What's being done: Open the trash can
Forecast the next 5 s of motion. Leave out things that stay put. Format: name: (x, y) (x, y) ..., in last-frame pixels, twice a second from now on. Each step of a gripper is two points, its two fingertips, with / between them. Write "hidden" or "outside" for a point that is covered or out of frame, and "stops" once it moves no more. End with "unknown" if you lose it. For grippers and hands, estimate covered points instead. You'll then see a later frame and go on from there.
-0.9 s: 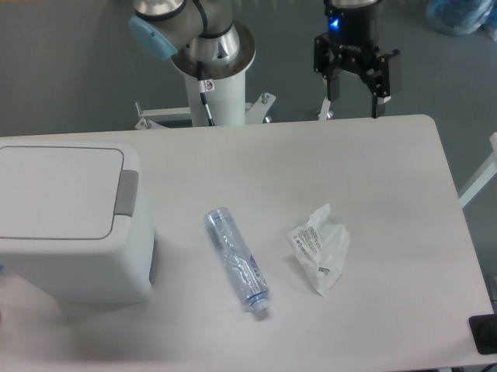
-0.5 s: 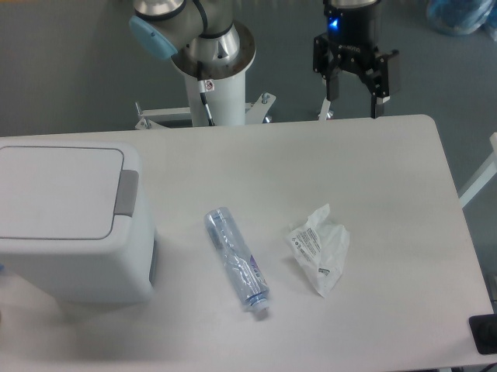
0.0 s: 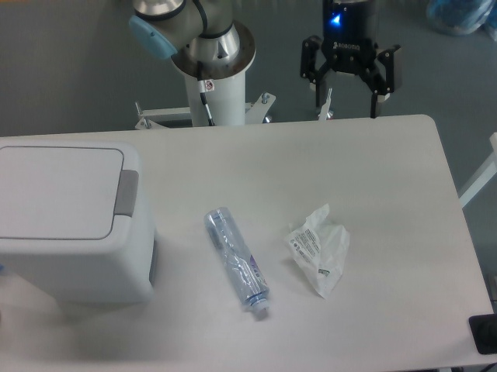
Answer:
white trash can lid: (57, 193) (57, 193) (57, 193) (57, 193) (57, 193) (57, 193) (57, 193) (57, 193) (45, 187) (26, 179) (7, 170)
gripper: (376, 113)/(325, 104) (338, 132)/(281, 125) (267, 169)/(208, 162) (213, 190)/(153, 180) (190, 196)/(131, 185) (187, 202)/(129, 191) (185, 203)/(128, 192) (186, 204)/(128, 193) stops

